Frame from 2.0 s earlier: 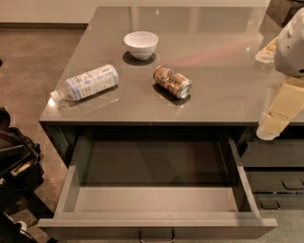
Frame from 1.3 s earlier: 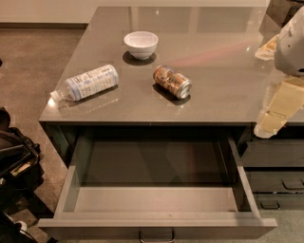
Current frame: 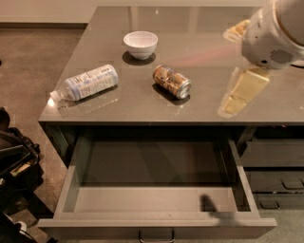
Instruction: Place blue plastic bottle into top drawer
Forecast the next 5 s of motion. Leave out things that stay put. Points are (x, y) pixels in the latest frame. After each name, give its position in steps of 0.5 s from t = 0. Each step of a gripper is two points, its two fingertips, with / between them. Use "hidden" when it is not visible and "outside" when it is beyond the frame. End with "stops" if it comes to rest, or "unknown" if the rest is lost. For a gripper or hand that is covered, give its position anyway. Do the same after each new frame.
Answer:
robot gripper with yellow fingers: (226, 35)/(225, 113) (203, 31)/(209, 105) (180, 27)/(193, 97) (154, 23)/(175, 88) (123, 20)/(152, 77) (113, 21)/(143, 76) (104, 21)/(133, 75) (87, 25)/(119, 75) (78, 30)/(110, 77) (78, 42)/(108, 85) (77, 53)/(106, 92)

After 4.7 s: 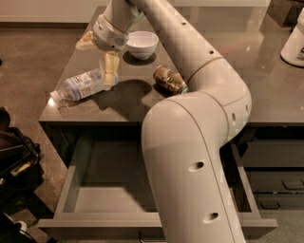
clear plastic bottle with blue label: (87, 84) (87, 84) (87, 84) (87, 85) (86, 85) (86, 84) (89, 84) (93, 85) (93, 92) (93, 100) (95, 107)
robot gripper with yellow fingers: (77, 47)/(107, 87) (77, 56)/(105, 94) (78, 63)/(101, 96) (79, 70)/(96, 96) (80, 73)/(94, 95) (81, 73)/(93, 94) (84, 71)/(97, 93) (88, 71)/(100, 96) (91, 78)/(98, 107) (94, 84)/(97, 117) (96, 92)/(98, 125)

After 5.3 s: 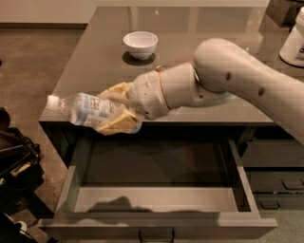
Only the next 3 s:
clear plastic bottle with blue label: (97, 113) (110, 140) (130, 167) (142, 184) (145, 185) (147, 186) (147, 189)
robot gripper with yellow fingers: (98, 97)/(99, 130) (114, 125)/(110, 159) (135, 153)/(127, 183) (148, 171)/(137, 198) (151, 173)/(139, 198) stops

